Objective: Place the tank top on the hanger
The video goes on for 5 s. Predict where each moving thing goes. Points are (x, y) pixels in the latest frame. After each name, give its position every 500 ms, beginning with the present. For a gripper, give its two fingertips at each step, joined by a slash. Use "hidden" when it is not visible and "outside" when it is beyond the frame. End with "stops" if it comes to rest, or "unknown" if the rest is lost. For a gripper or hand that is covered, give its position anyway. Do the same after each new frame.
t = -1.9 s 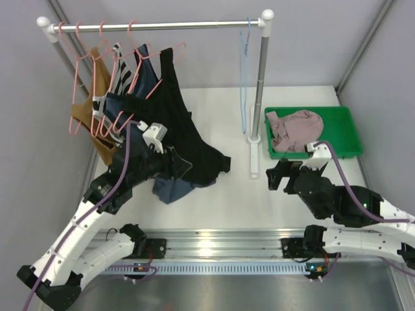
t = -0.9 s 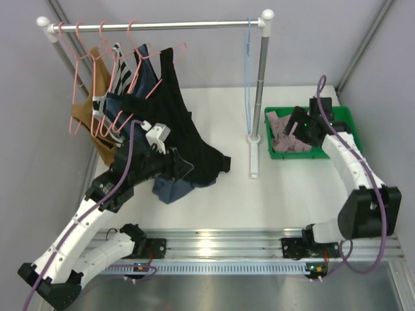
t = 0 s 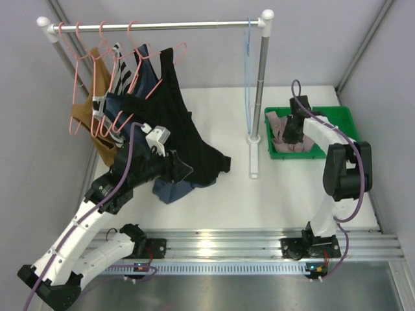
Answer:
pink tank top: (294, 131) (295, 129) (296, 142) (286, 158) (276, 162) (278, 165) (280, 166) (280, 166) (279, 157) (260, 151) (244, 174)
light blue hanger: (248, 76) (247, 76) (245, 76) (246, 76) (244, 76) (246, 76) (245, 76) (244, 76) (245, 76) (243, 71) (241, 69)
robot's left gripper: (183, 166)/(192, 169) (182, 166)/(191, 169) (181, 163)/(191, 166) (189, 168)/(198, 170) (219, 177)/(229, 178) (235, 170)/(245, 169) (247, 174)/(256, 172) (256, 177)/(257, 177) (242, 139)/(242, 139) (218, 113)/(218, 113) (211, 129)/(211, 129)
robot's right gripper: (286, 143)/(287, 143) (308, 88)/(309, 88) (330, 69)/(330, 69) (290, 118)/(291, 118) (284, 121)/(285, 121) (288, 126)/(288, 126) (289, 129)/(290, 129) (289, 130)/(290, 130) (302, 117)/(302, 117) (306, 90)/(307, 90) (282, 111)/(282, 111)

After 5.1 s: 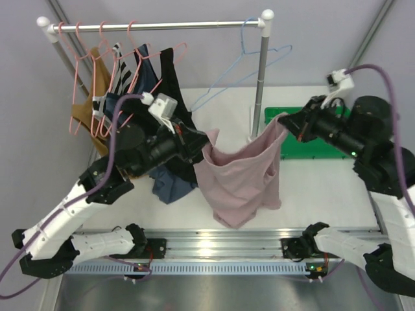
pink tank top: (242, 178) (241, 199) stops
light blue hanger: (241, 69) (243, 73) (243, 74) (246, 76) (245, 73) (246, 74) (242, 76) (244, 75) (242, 74) stops
robot's left gripper: (212, 135)/(212, 135) (204, 187)/(204, 187) (202, 187)/(209, 188) (197, 170)/(204, 171) (205, 117)/(218, 119) (215, 100)/(234, 102) (224, 83)/(246, 86) (230, 77)/(251, 81) (233, 80)/(243, 82) (233, 78)/(239, 80) (236, 78)/(236, 78)
robot's right gripper: (279, 117)/(279, 117) (262, 180)/(265, 180) (248, 176)/(263, 176) (253, 171)/(271, 172) (250, 166)/(269, 165) (248, 162)/(265, 161) (248, 165)/(265, 164) (250, 164)/(267, 163) (252, 164)/(268, 163) (253, 164)/(269, 163) (256, 164)/(268, 164)

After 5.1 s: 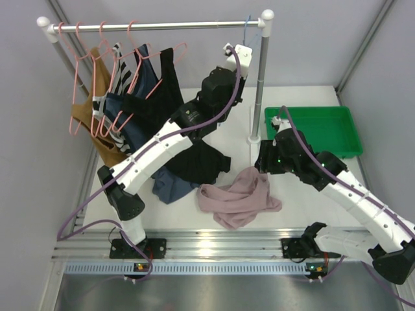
light blue hanger: (240, 71) (232, 67) (220, 76) (204, 112) (198, 162) (205, 189) (210, 190) (210, 187) (212, 187) (223, 186) (234, 185)
robot's left gripper: (236, 77)/(236, 77) (229, 73)/(229, 73) (220, 81)/(220, 81) (186, 123)/(186, 123) (189, 172)/(189, 172) (197, 193)/(197, 193) (202, 195)/(202, 195) (201, 189)/(201, 189) (202, 189)/(202, 189) (211, 189)/(211, 189) (223, 187)/(223, 187)
robot's right gripper: (256, 164)/(268, 163) (256, 164)/(268, 163) (256, 164)/(268, 163) (262, 179)/(270, 179) (259, 189)/(269, 189) (268, 198)/(270, 198) (266, 192)/(274, 192) (261, 184)/(270, 184) (266, 184)/(267, 184) (265, 178)/(265, 178) (263, 175)/(264, 175)

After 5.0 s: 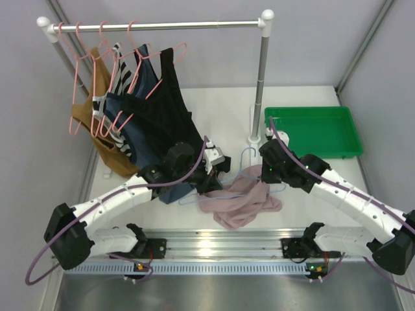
light blue hanger: (233, 185) (242, 182) (249, 181) (253, 182) (254, 184) (253, 186) (250, 182) (250, 181) (255, 189) (257, 189) (259, 189)
robot's left gripper: (223, 187)/(223, 187) (232, 185)/(232, 185) (239, 183)/(239, 183) (242, 183)/(242, 183) (243, 184)/(243, 184) (241, 179)/(243, 182) (235, 172)/(239, 175) (222, 166)/(229, 169) (209, 162)/(218, 164) (194, 171)/(203, 172) (192, 183)/(201, 184)
robot's right gripper: (263, 175)/(264, 175) (264, 174)/(265, 174) (265, 171)/(272, 171) (255, 165)/(267, 163) (255, 163)/(258, 163) (255, 166)/(256, 166) (254, 162)/(254, 162) (252, 163)/(252, 162) (259, 171)/(260, 171) (263, 170)/(264, 170) (267, 170)/(268, 170)

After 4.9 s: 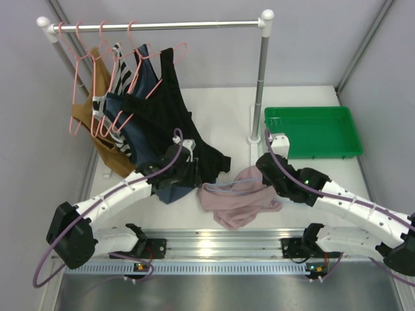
pink tank top: (241, 200) (241, 200) (241, 200) (239, 197) (237, 194) (237, 191) stops
light blue hanger: (259, 189) (259, 189) (257, 189) (253, 179) (249, 168) (243, 157) (241, 151) (243, 149) (243, 149) (241, 150) (240, 152)
robot's left gripper: (192, 182)/(200, 182) (197, 186)/(205, 187) (201, 188)/(201, 188) (210, 174)/(210, 174) (215, 154)/(215, 154) (213, 145)/(217, 146) (201, 131)/(211, 137) (202, 144)/(208, 151) (208, 149)/(212, 155) (217, 156)/(217, 158) (219, 164)/(220, 164)
robot's right gripper: (267, 170)/(267, 170) (268, 170)/(269, 170) (267, 171)/(268, 171) (262, 162)/(263, 162) (253, 145)/(253, 145) (248, 135)/(249, 135) (248, 131)/(249, 131) (253, 129)/(254, 128) (252, 129)/(253, 129) (250, 128)/(251, 128) (248, 129)/(249, 129)

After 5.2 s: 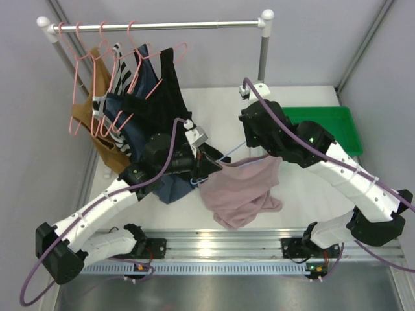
pink tank top: (241, 190) (242, 191) (241, 188) (233, 172) (215, 152) (202, 161) (202, 155) (201, 134) (195, 129) (196, 134) (196, 135)
light blue hanger: (239, 154) (239, 156) (237, 150) (222, 126) (199, 97) (192, 111) (190, 104) (179, 78) (168, 68) (172, 74) (170, 75)
robot's left gripper: (222, 167)/(222, 167) (222, 171)/(222, 172) (217, 170)/(218, 170) (202, 151)/(202, 152) (173, 119)/(174, 119) (179, 135)/(180, 135) (174, 124)/(175, 125) (169, 106)/(169, 106) (160, 94)/(161, 94) (166, 101)/(166, 101) (159, 102)/(167, 102)
robot's right gripper: (247, 130)/(249, 129) (241, 132)/(258, 127) (250, 133)/(280, 126) (265, 127)/(297, 122) (265, 123)/(297, 119) (265, 126)/(296, 122) (268, 130)/(298, 127) (264, 131)/(294, 128) (263, 131)/(293, 128) (261, 135)/(291, 131) (259, 136)/(288, 131)

